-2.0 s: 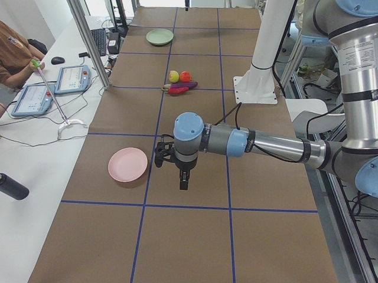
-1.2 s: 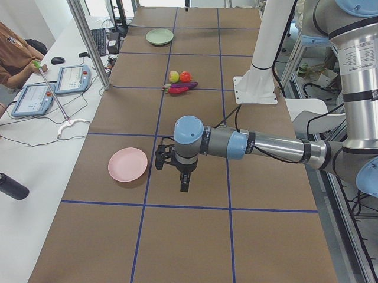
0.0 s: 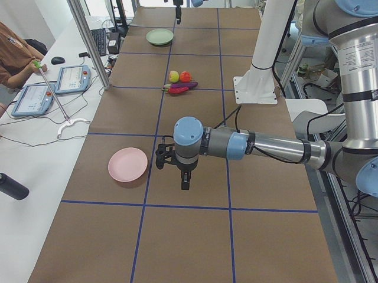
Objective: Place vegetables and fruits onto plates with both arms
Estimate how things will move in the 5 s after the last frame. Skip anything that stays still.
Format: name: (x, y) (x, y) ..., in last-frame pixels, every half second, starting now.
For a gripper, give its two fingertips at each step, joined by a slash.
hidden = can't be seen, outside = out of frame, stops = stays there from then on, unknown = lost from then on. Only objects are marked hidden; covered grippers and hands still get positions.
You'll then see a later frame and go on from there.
yellow-green peach: (174, 77) (174, 77) (174, 77) (174, 77) (174, 77) (174, 77) (174, 77) (174, 77) (172, 75) (168, 70) (163, 65)
robot's left gripper: (185, 186)/(187, 165) (185, 186)/(187, 165) (185, 186)/(187, 166) (185, 187)/(187, 166) (186, 188)/(187, 167) (185, 188)/(187, 168) (185, 188)/(187, 168) (185, 188)/(186, 168) (185, 188)/(186, 167) (184, 187)/(186, 166) (174, 163)/(177, 143)
robot's right gripper: (179, 26)/(180, 24) (176, 44)/(177, 41) (178, 60)/(179, 56) (175, 67)/(176, 62) (173, 71)/(175, 66) (173, 74)/(175, 68) (174, 76)/(175, 71) (173, 78)/(175, 72) (173, 78)/(175, 72) (173, 79)/(174, 74) (163, 67)/(165, 63)

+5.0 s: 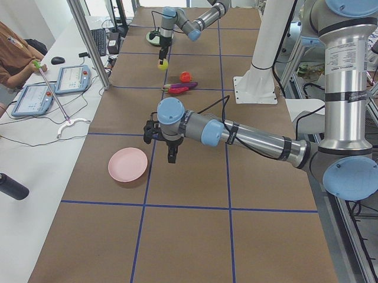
yellow-green peach: (162, 64) (161, 52) (159, 40) (160, 31) stops
red chili pepper: (177, 90) (177, 90) (177, 90) (177, 90) (177, 90) (177, 90) (177, 90) (177, 90) (177, 91) (173, 88) (168, 84)
robot's left gripper: (173, 160)/(176, 141) (171, 124)/(172, 108) (175, 103)/(174, 89) (174, 92)/(173, 81) (174, 89)/(174, 80) (177, 91)/(176, 82) (174, 92)/(174, 84) (174, 94)/(174, 87) (175, 95)/(175, 89) (176, 93)/(176, 89) (167, 88)/(167, 83)
robot's right gripper: (162, 66)/(164, 62) (152, 43)/(155, 40) (152, 33)/(155, 29) (159, 34)/(161, 29) (159, 33)/(162, 27) stops

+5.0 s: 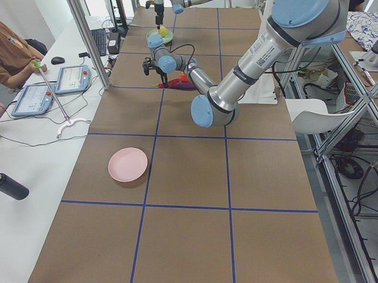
red chili pepper: (168, 84) (148, 114) (133, 146) (127, 160) (125, 163) (124, 160) stops
round red fruit: (185, 77) (185, 77) (185, 77) (185, 77) (185, 77) (185, 77) (185, 77) (186, 76) (180, 67) (170, 53) (160, 38)
robot's left gripper: (166, 89)/(165, 85) (145, 118)/(143, 114) (129, 156)/(127, 151) (125, 166)/(123, 161) (122, 164)/(119, 154) (121, 156)/(118, 144) (125, 142)/(120, 130) (144, 118)/(137, 108) (166, 91)/(160, 82) (174, 86)/(170, 76) (180, 87)/(179, 78)
robot's right gripper: (159, 31)/(162, 26) (160, 35)/(164, 32) (171, 50)/(175, 47) (179, 59)/(183, 55) (183, 68)/(188, 64) (184, 75)/(190, 71) (183, 77)/(189, 73) (184, 78)/(190, 74) (183, 77)/(188, 74) (169, 57)/(174, 55) (158, 39)/(163, 36)

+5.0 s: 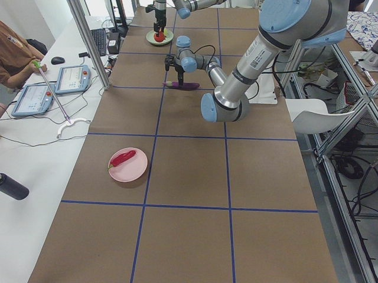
purple eggplant: (182, 85) (182, 85) (179, 84) (175, 82) (163, 103) (148, 131) (133, 147) (119, 163) (120, 167) (122, 169) (124, 172)
robot's left gripper: (180, 88)/(179, 78) (181, 91)/(182, 82) (181, 89)/(182, 83) (176, 80)/(177, 76) (163, 106)/(162, 101) (149, 141)/(146, 137) (133, 165)/(128, 162) (122, 166)/(117, 162) (126, 161)/(116, 151) (140, 149)/(133, 136) (157, 156)/(157, 140)
robot's right gripper: (158, 39)/(162, 35) (157, 35)/(160, 31) (157, 35)/(161, 30) (159, 36)/(162, 31) (158, 35)/(162, 30) (158, 34)/(162, 30) (159, 34)/(163, 30) (161, 33)/(166, 29) (162, 31)/(166, 27) (164, 21)/(168, 19) (174, 17)/(176, 13)

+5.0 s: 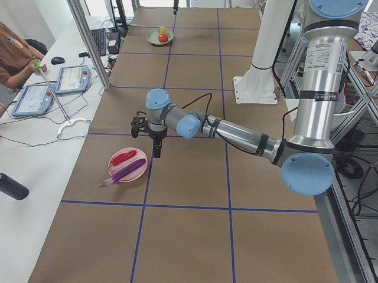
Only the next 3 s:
robot's left gripper: (157, 157)/(158, 141) (154, 174)/(160, 157) (158, 186)/(163, 167) (161, 188)/(164, 169) (162, 185)/(165, 166) stops
robot's right gripper: (175, 16)/(176, 13) (180, 9)/(180, 5) (185, 9)/(184, 4) stops

